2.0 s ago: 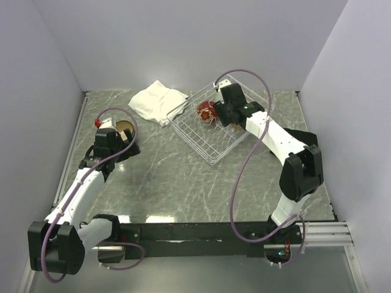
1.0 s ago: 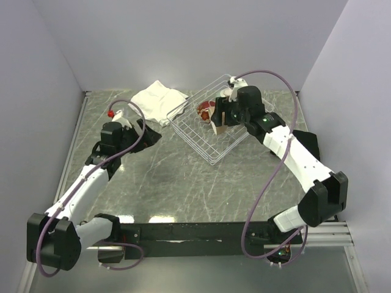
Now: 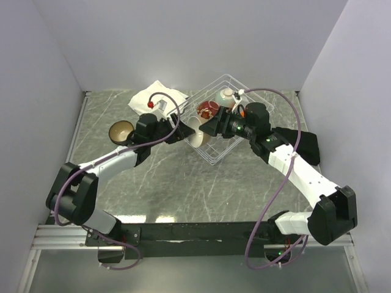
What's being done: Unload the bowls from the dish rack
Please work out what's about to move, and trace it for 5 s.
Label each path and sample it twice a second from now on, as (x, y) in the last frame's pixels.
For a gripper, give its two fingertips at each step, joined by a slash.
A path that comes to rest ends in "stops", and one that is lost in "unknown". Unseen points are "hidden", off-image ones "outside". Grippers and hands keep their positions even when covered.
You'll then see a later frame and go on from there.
beige bowl: (198, 132) (198, 130) (178, 136) (152, 142) stops
robot's left gripper: (185, 134)/(195, 131) (193, 132)/(193, 132) (169, 139)/(170, 139) (141, 152)/(141, 152) (145, 148)/(145, 148) (141, 147)/(148, 143) (125, 141)/(144, 132) (118, 157)/(138, 150) stops
robot's right gripper: (200, 127)/(211, 128) (201, 123)/(211, 126) (202, 125)/(215, 125) (207, 130)/(223, 128) (210, 133)/(226, 131) (213, 136)/(230, 133) (212, 123)/(230, 118) (208, 115)/(225, 105) (204, 122)/(217, 109) (204, 121)/(216, 107) (200, 111)/(214, 98)

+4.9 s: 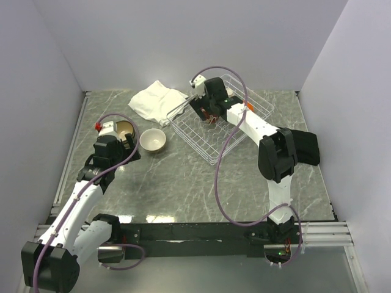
red floral bowl: (210, 112) (210, 112) (210, 112) (210, 112) (210, 112) (213, 112) (219, 110) (221, 115) (214, 121) (202, 123) (194, 126)
robot's left gripper: (118, 155)/(138, 149) (118, 155)/(138, 149) (117, 156)/(138, 150) (117, 156)/(137, 150) (117, 156)/(137, 150) (117, 156)/(137, 150) (117, 156)/(137, 150) (124, 154)/(143, 149) (150, 138)/(166, 134) (171, 130)/(186, 126) (185, 132)/(192, 129)
robot's right gripper: (201, 113)/(215, 101) (200, 118)/(214, 106) (202, 118)/(214, 105) (202, 118)/(213, 105) (204, 117)/(214, 106) (204, 115)/(216, 105) (211, 110)/(225, 102) (215, 112)/(230, 106) (209, 123)/(223, 121) (205, 123)/(215, 123) (202, 123)/(210, 125)

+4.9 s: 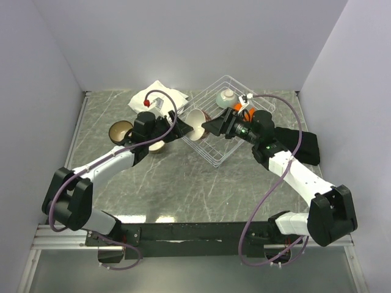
red floral bowl: (197, 125) (185, 131) (172, 137) (159, 134) (154, 135) stops
robot's left gripper: (181, 132)/(193, 128) (191, 130)/(191, 130) (168, 138)/(169, 138) (141, 136)/(141, 136) (144, 138)/(144, 138) (139, 139)/(148, 137) (139, 136)/(143, 135) (140, 139)/(141, 139) (139, 140)/(142, 139) (124, 139)/(142, 134) (118, 152)/(139, 147)
robot's right gripper: (203, 124)/(211, 125) (203, 127)/(210, 129) (206, 133)/(217, 131) (209, 138)/(222, 135) (212, 139)/(227, 136) (213, 140)/(227, 136) (213, 140)/(228, 136) (213, 140)/(228, 136) (214, 140)/(229, 136) (220, 120)/(240, 115) (214, 126)/(232, 122)

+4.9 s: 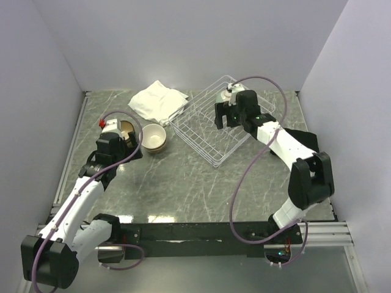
orange bowl: hidden (244, 113) (244, 113) (244, 114) (244, 114) (246, 113) (248, 112) (248, 112) (247, 112) (244, 109) (235, 110)
robot's right gripper: (215, 122)/(233, 117) (217, 139)/(234, 135) (223, 147)/(241, 143) (230, 121)/(250, 115) (233, 119)/(250, 109) (232, 122)/(245, 109) (235, 123)/(247, 109) (237, 121)/(247, 109) (237, 120)/(246, 110) (233, 116)/(242, 105) (226, 113)/(238, 104)

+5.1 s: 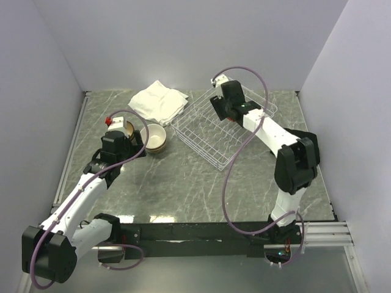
orange bowl: (232, 110) (217, 117) (199, 131) (193, 131) (191, 136) (182, 144) (174, 156) (167, 167) stops
robot's left gripper: (123, 149)/(144, 146) (135, 143)/(154, 141) (164, 131)/(180, 131) (177, 133)/(190, 132) (184, 140)/(187, 139) (173, 145)/(173, 145) (156, 167)/(156, 167) (154, 170)/(157, 169) (141, 162)/(160, 159) (124, 153)/(145, 150) (126, 150)/(147, 147)
robot's right gripper: (222, 112)/(236, 105) (209, 118)/(222, 114) (200, 128)/(209, 129) (199, 128)/(204, 129) (200, 133)/(203, 135) (200, 137)/(206, 138) (208, 136)/(223, 134) (211, 140)/(227, 137) (213, 129)/(231, 125) (216, 116)/(234, 109) (218, 108)/(233, 98)

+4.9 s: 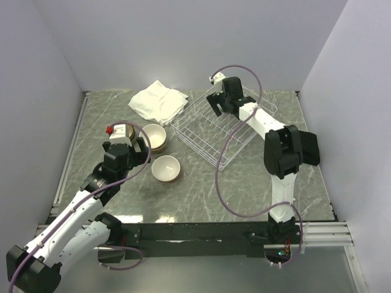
pale green bowl: hidden hidden hidden (230, 101) (232, 102) (233, 103) hidden (228, 115) (220, 121) (212, 128) (204, 134)
robot's left gripper: (126, 151)/(147, 148) (127, 152)/(149, 149) (128, 153)/(149, 150) (129, 153)/(150, 150) (129, 153)/(150, 151) (128, 152)/(150, 150) (131, 152)/(152, 150) (140, 151)/(160, 151) (161, 138)/(178, 139) (181, 133)/(195, 135) (194, 138)/(199, 138)
robot's right gripper: (218, 109)/(233, 98) (223, 111)/(235, 98) (224, 109)/(233, 94) (222, 110)/(230, 95) (223, 109)/(230, 97) (224, 111)/(231, 100) (222, 111)/(232, 100) (220, 115)/(233, 109) (217, 121)/(230, 117) (211, 134)/(218, 134) (210, 133)/(215, 134)

